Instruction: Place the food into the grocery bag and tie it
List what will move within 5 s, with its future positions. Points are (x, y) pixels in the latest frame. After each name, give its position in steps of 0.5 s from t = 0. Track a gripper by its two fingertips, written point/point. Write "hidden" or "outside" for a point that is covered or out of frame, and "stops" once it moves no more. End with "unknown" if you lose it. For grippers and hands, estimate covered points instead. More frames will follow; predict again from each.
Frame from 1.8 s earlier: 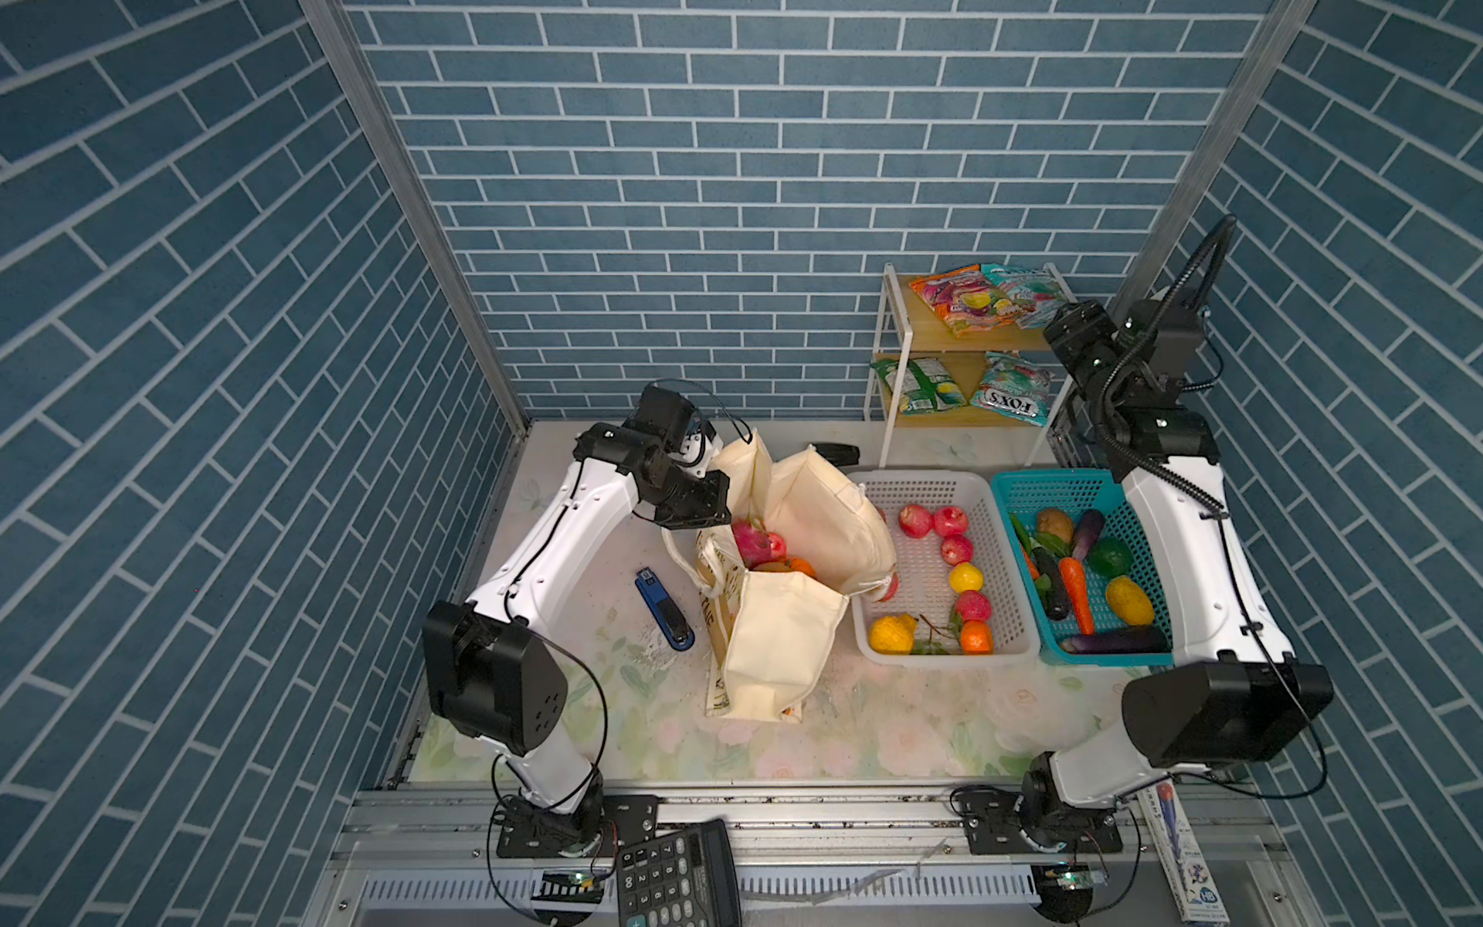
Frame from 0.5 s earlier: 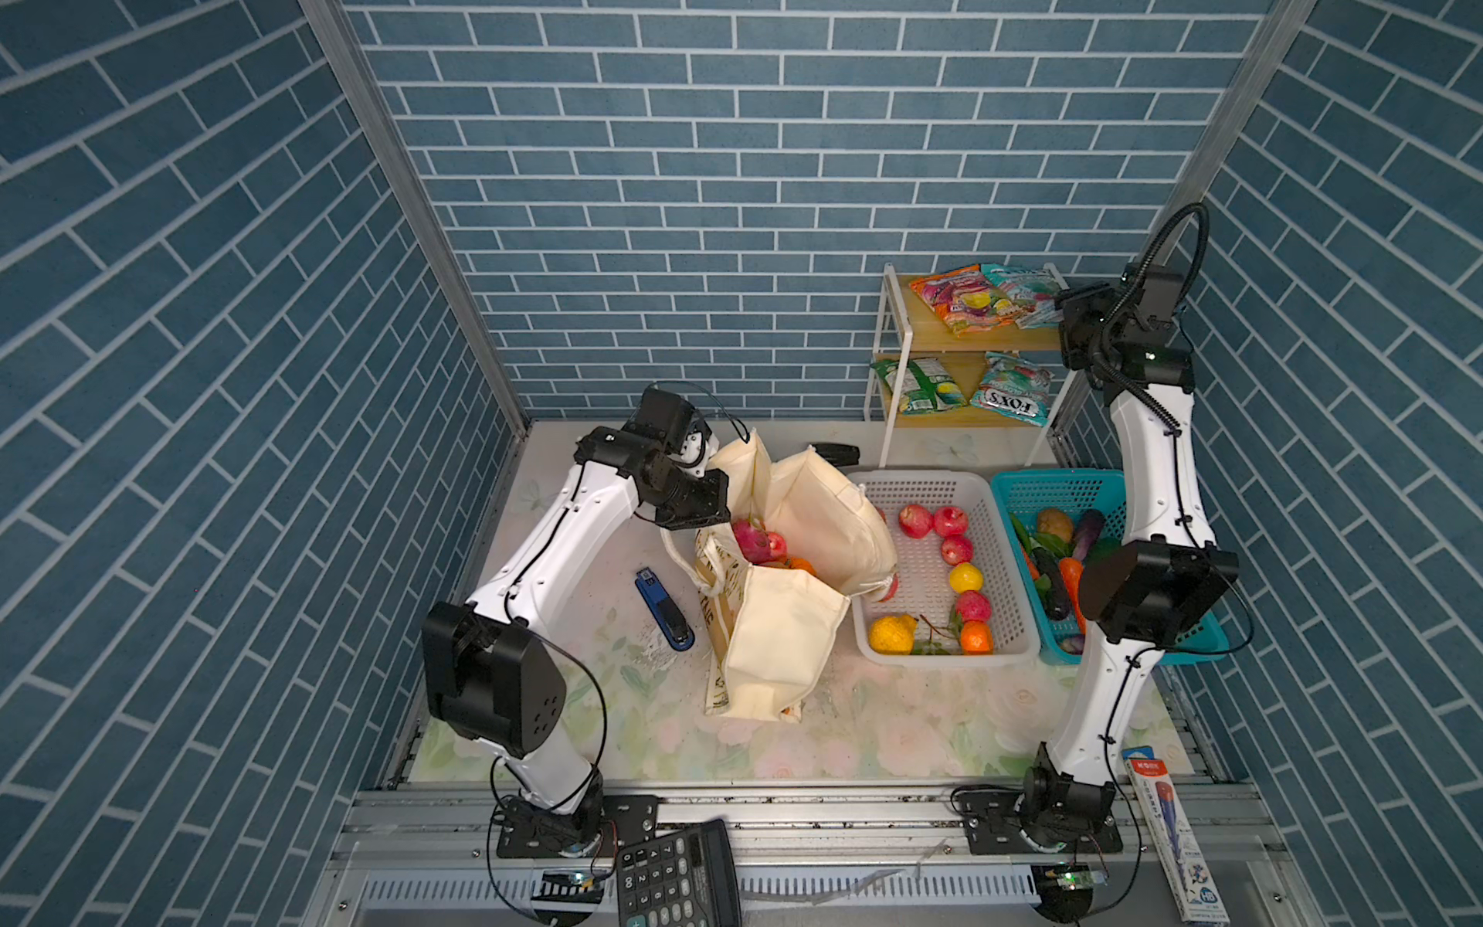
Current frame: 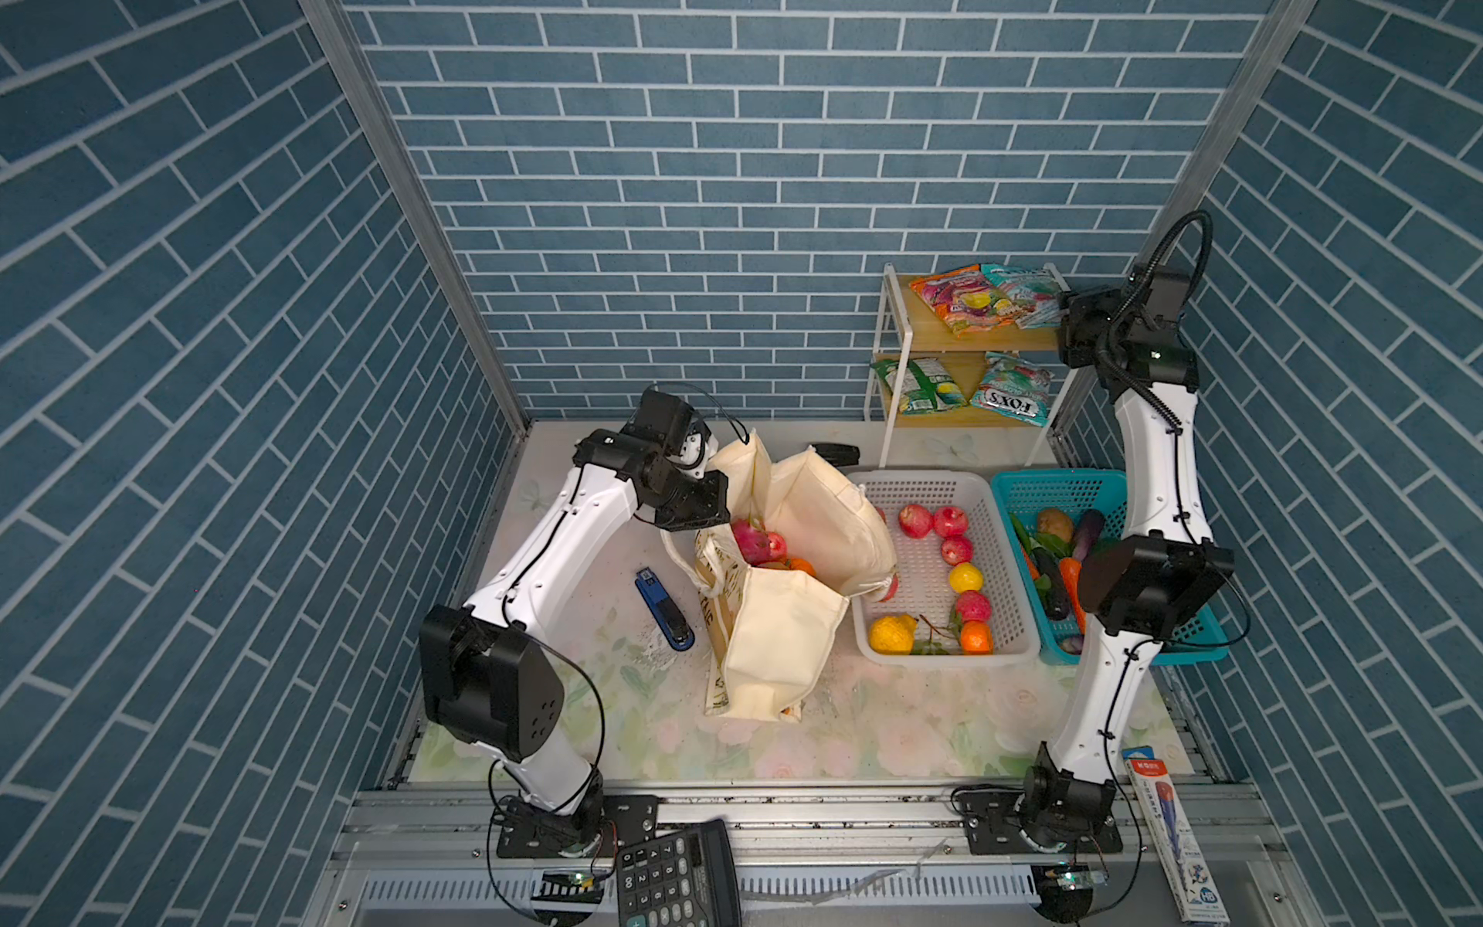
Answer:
teal candy packet: (1022, 292) (1022, 292) (1020, 292) (1016, 292) (1011, 289) (1023, 267) (1016, 225) (941, 249) (853, 354) (804, 440) (801, 472)
robot's right gripper: (1059, 293)/(1059, 326) (1050, 298)/(1048, 329) (1050, 298)/(1048, 325) (1045, 309)/(1045, 315) (1041, 300)/(1041, 303) (1047, 250)/(1048, 253) (1028, 221)/(1029, 224) (973, 232)/(975, 233) (871, 366)/(872, 366) (829, 439)/(829, 438) (825, 470)/(826, 469)

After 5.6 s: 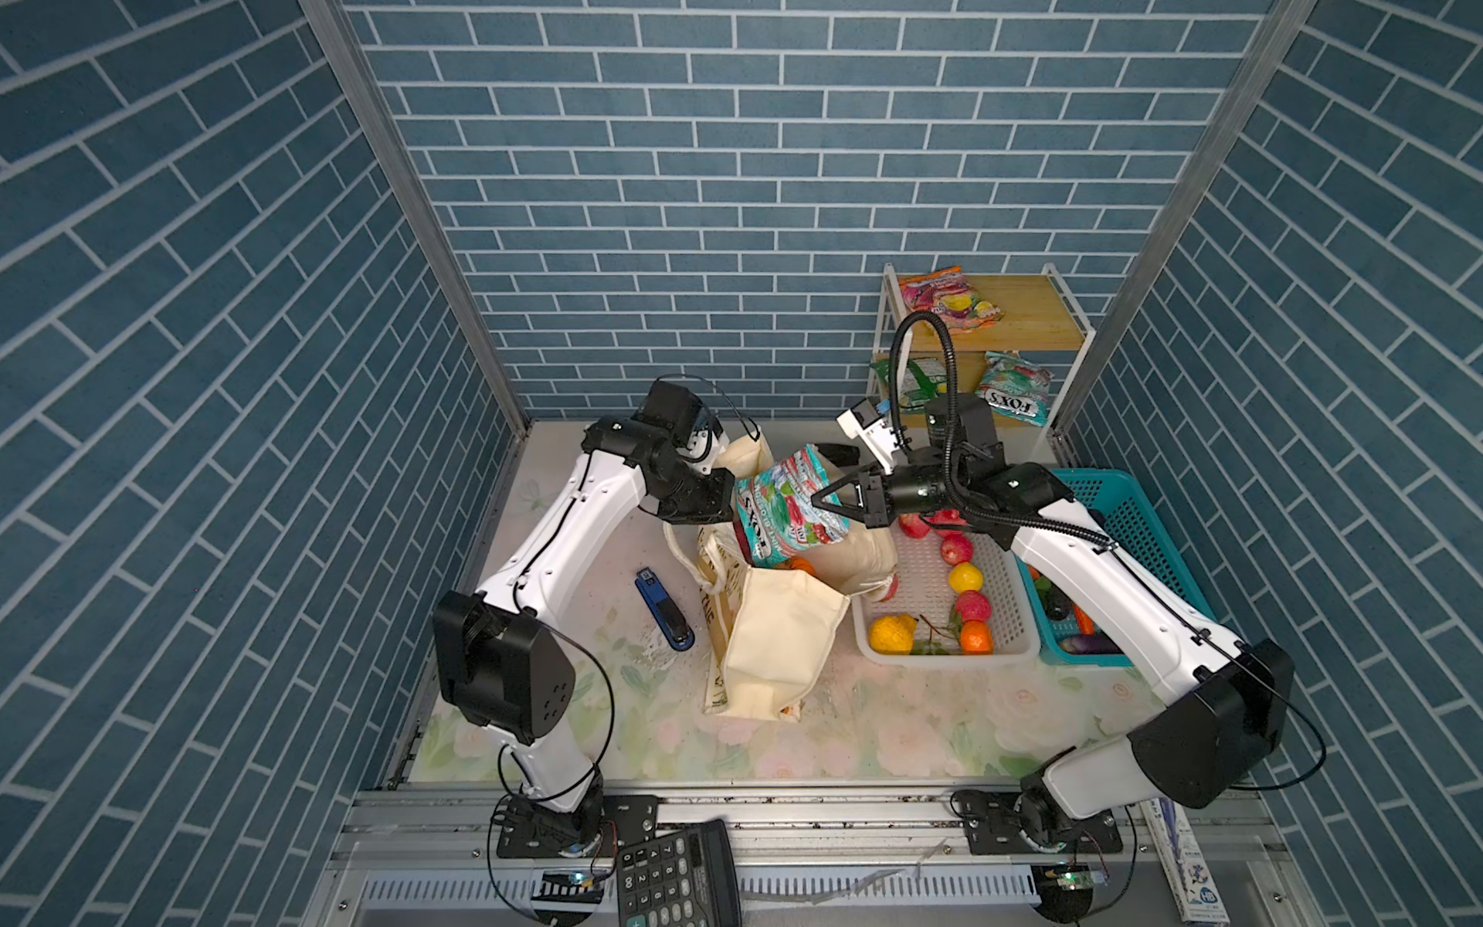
teal candy packet: (790, 505) (774, 542) hidden hidden hidden hidden hidden hidden hidden hidden hidden
orange candy packet: (950, 299) (950, 299) (950, 299) (950, 299) (950, 299) (950, 299) (950, 299) (950, 299) (947, 298) (945, 291) (976, 269)
robot's right gripper: (812, 501)/(813, 500) (787, 553)/(789, 553) (783, 551)/(799, 535) (826, 447)/(851, 426) (969, 327)/(1009, 322) (1023, 269)/(1055, 281) (1008, 278)/(1035, 294) (990, 296)/(1012, 312) (969, 305)/(985, 317) (972, 307)/(972, 308) (993, 249)/(993, 249)

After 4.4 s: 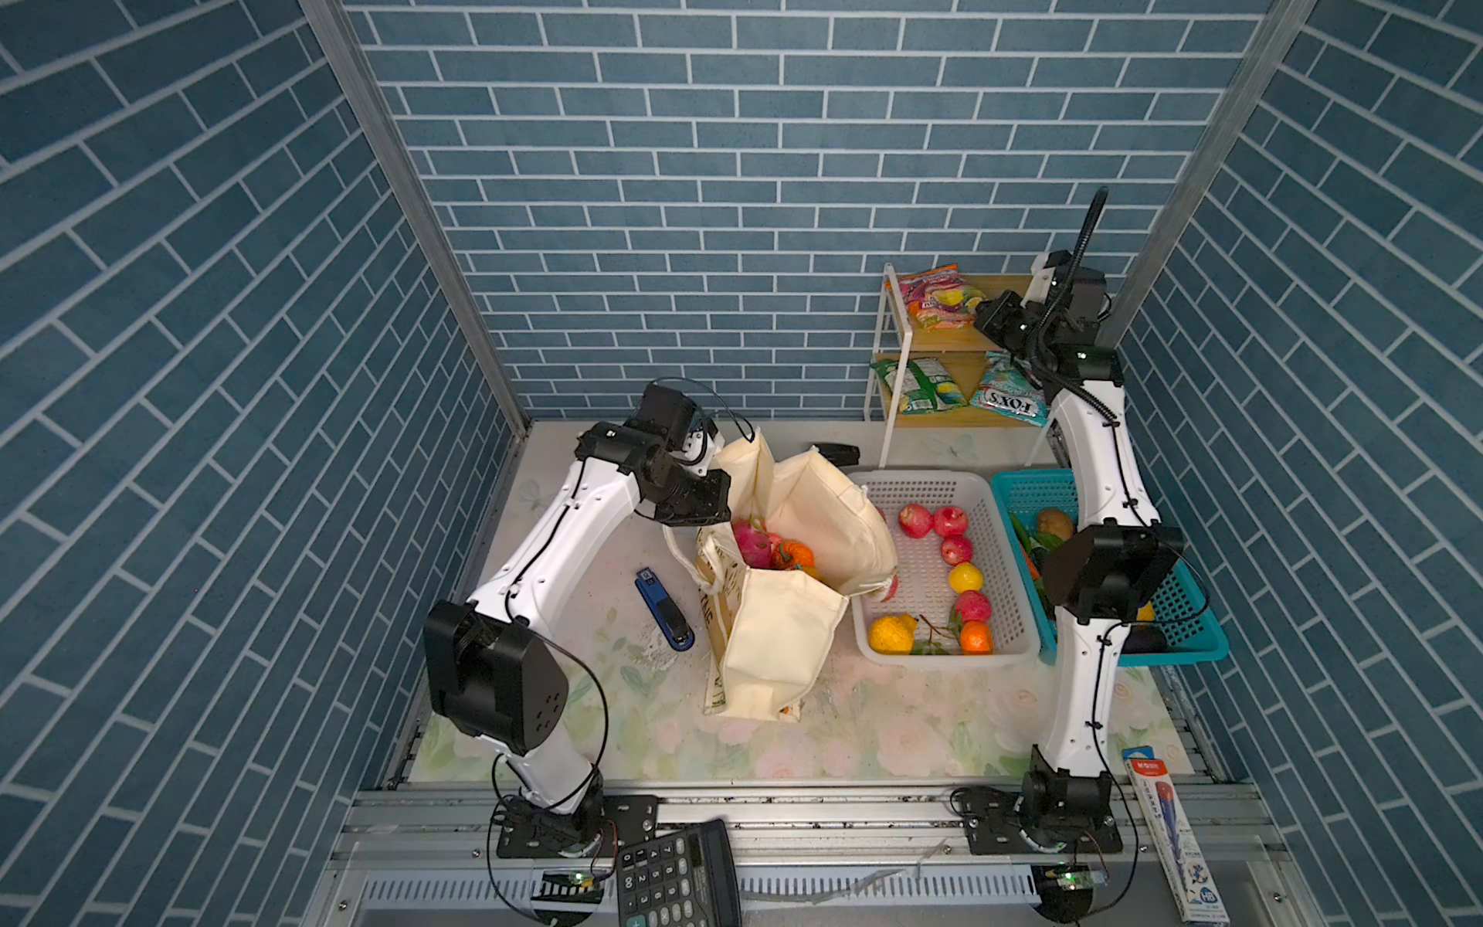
orange candy packet: (941, 294) (963, 279) (1011, 250) (909, 364) (814, 463) (794, 493) (777, 521) (779, 538) stops
robot's right gripper: (974, 305)/(975, 306) (982, 269)/(983, 269) (1030, 198)/(1031, 198) (910, 332)/(910, 331) (811, 432)/(812, 432) (787, 469)/(787, 469) (772, 493)/(773, 493) (768, 513)/(769, 512) (763, 535)/(764, 535) (761, 533)/(778, 511) (845, 474)/(877, 455)

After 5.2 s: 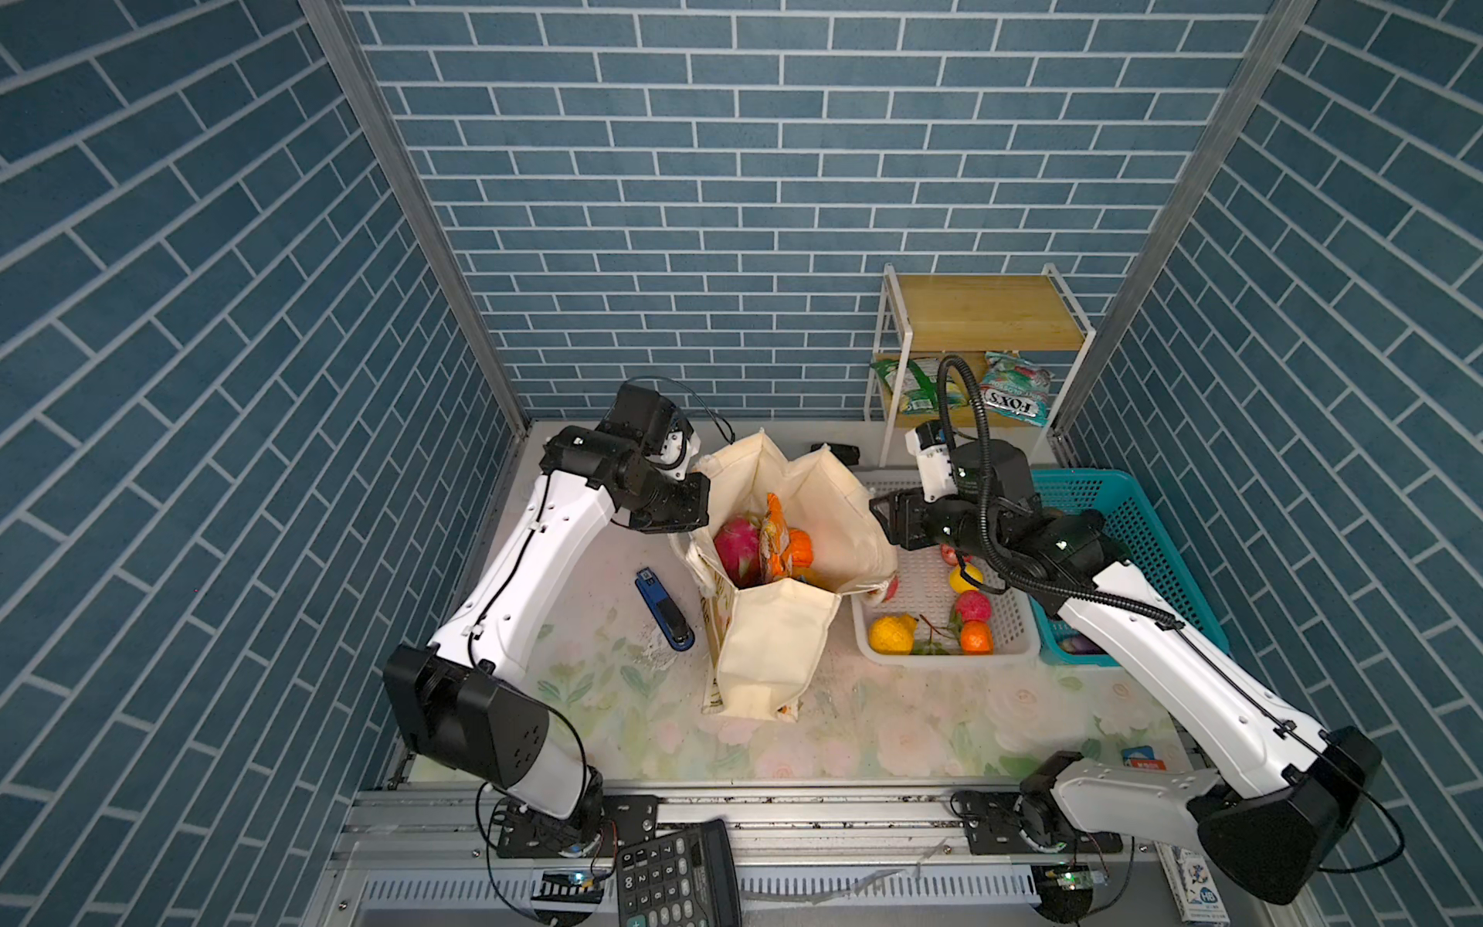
cream canvas grocery bag: (779, 568) (776, 567) (773, 558) (767, 531) (757, 550) stops
robot's left gripper: (705, 521)/(707, 521) (698, 523)/(700, 523) (691, 516)/(692, 516) (691, 509)/(693, 509) (682, 513)/(695, 509) (662, 485)/(693, 480) (602, 495)/(633, 486) (615, 597)/(631, 568) (646, 577)/(658, 551) (658, 569)/(667, 549) (667, 567)/(672, 558)
robot's right gripper: (870, 504)/(903, 498) (885, 552)/(915, 558) (861, 528)/(862, 528) (838, 510)/(840, 510) (830, 511)/(840, 509) (836, 499)/(837, 499) (844, 497)/(845, 497) (849, 500)/(850, 500) stops

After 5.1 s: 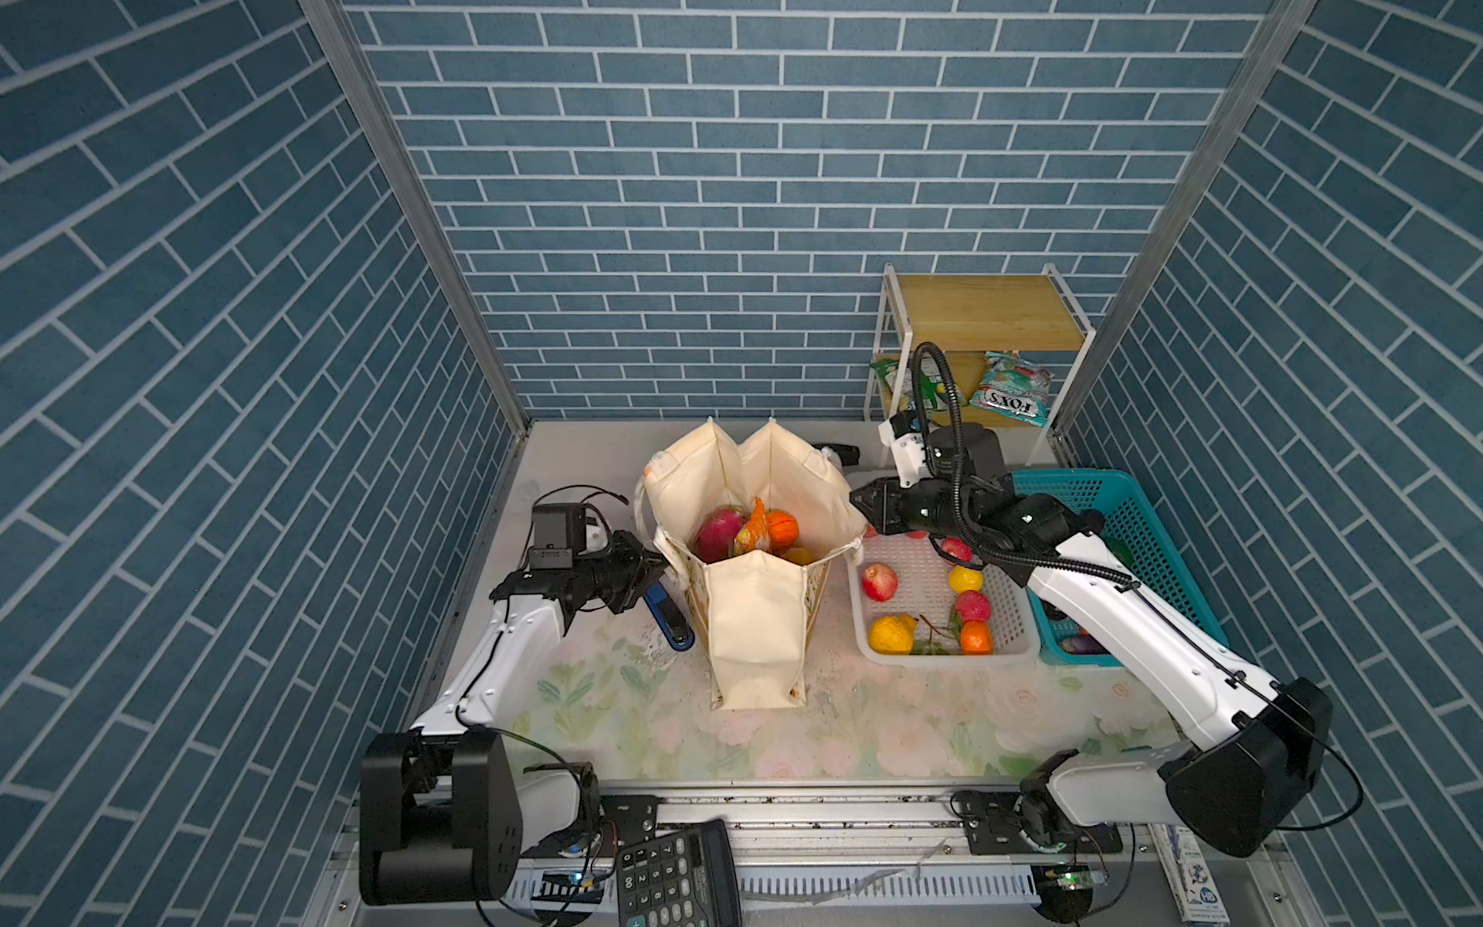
robot's left gripper: (669, 564)/(671, 561) (623, 545)/(624, 542) (598, 521)/(599, 517) (592, 508)/(593, 505) (593, 504)/(594, 501) (593, 501)/(594, 498) (593, 500)/(593, 496) (591, 493)/(591, 489) (591, 493)/(591, 490) (579, 486)/(581, 483) (570, 448)/(571, 444)
robot's right gripper: (851, 496)/(862, 494) (917, 469)/(930, 476) (890, 519)/(899, 534) (847, 526)/(857, 549) (830, 510)/(839, 537) (827, 522)/(830, 531) (881, 506)/(883, 510) (883, 487)/(887, 491) (871, 473)/(875, 478) (926, 459)/(928, 461) (941, 450)/(944, 451)

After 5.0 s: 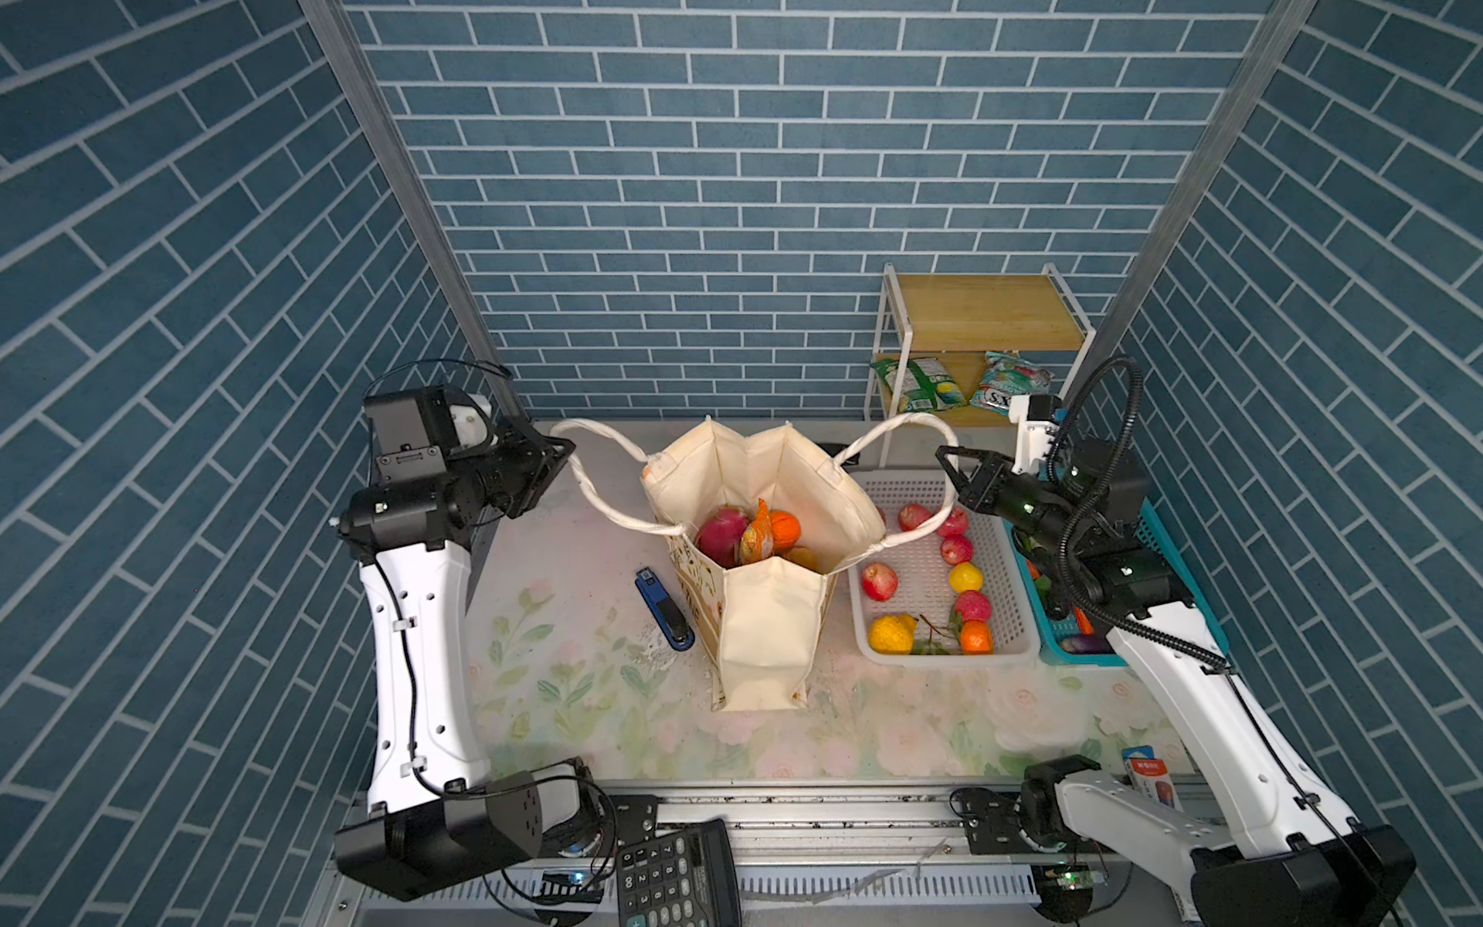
robot's left gripper: (570, 448)/(571, 444) (637, 409)/(639, 406) (733, 391)/(735, 388) (772, 399)/(774, 397) (788, 415)/(790, 413) (758, 433)/(782, 412) (719, 423)/(733, 400) (737, 423)/(748, 401) (748, 435)/(757, 418) (750, 432)/(753, 427) (750, 441)/(752, 439)
robot's right gripper: (941, 450)/(944, 451) (896, 435)/(899, 434) (793, 445)/(795, 443) (761, 442)/(762, 440) (743, 415)/(744, 413) (739, 403)/(741, 402) (740, 406)/(741, 404) (752, 434)/(753, 432) (750, 449)/(751, 447) (745, 460)/(746, 458) (747, 463)/(753, 449)

